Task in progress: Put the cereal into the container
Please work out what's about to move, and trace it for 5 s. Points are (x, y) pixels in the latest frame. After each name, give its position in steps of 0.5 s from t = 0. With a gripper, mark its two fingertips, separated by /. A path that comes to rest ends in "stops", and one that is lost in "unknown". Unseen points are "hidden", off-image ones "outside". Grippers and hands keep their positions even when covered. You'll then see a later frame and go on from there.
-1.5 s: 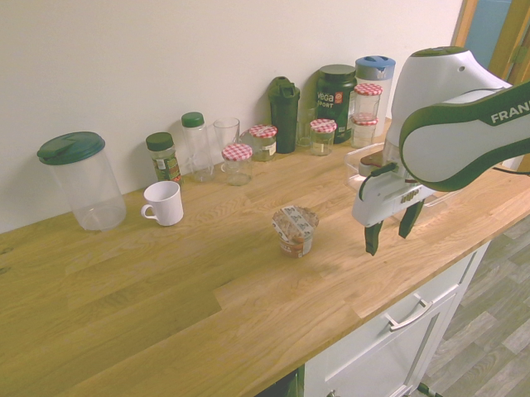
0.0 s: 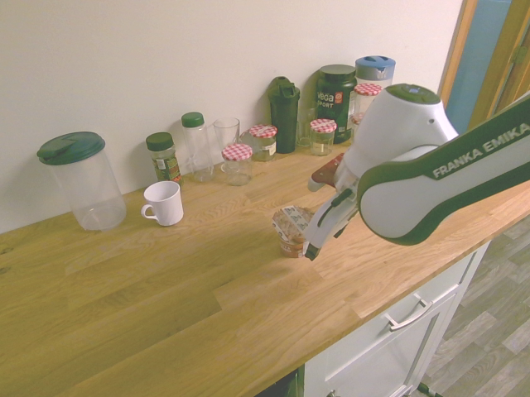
small cereal cup: (295, 232) (289, 230) (283, 228) (276, 227) (273, 227) (273, 222) (312, 194) (350, 166) (391, 142) (418, 157) (411, 177)
gripper: (336, 231)/(314, 252) (314, 221)/(291, 241) (301, 222)/(279, 243) (295, 217)/(273, 239) (291, 220)/(273, 237) (288, 216)/(273, 231) (306, 182)/(288, 194) (362, 159)/(344, 168) (406, 145)/(388, 151) (434, 158)/(416, 164) (426, 179)/(408, 185)

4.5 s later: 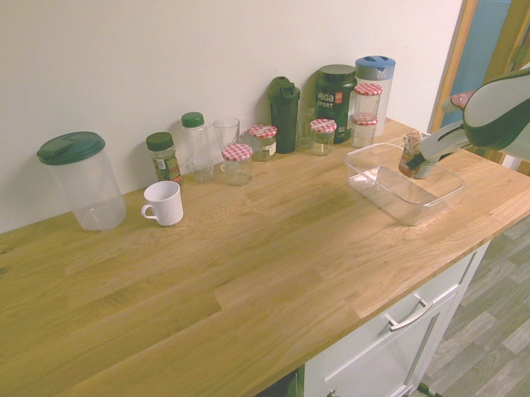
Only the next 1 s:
small cereal cup: (419, 156) (411, 176) (406, 185)
gripper: (434, 157)/(416, 162) (426, 177)/(409, 183) (420, 189)/(402, 195)

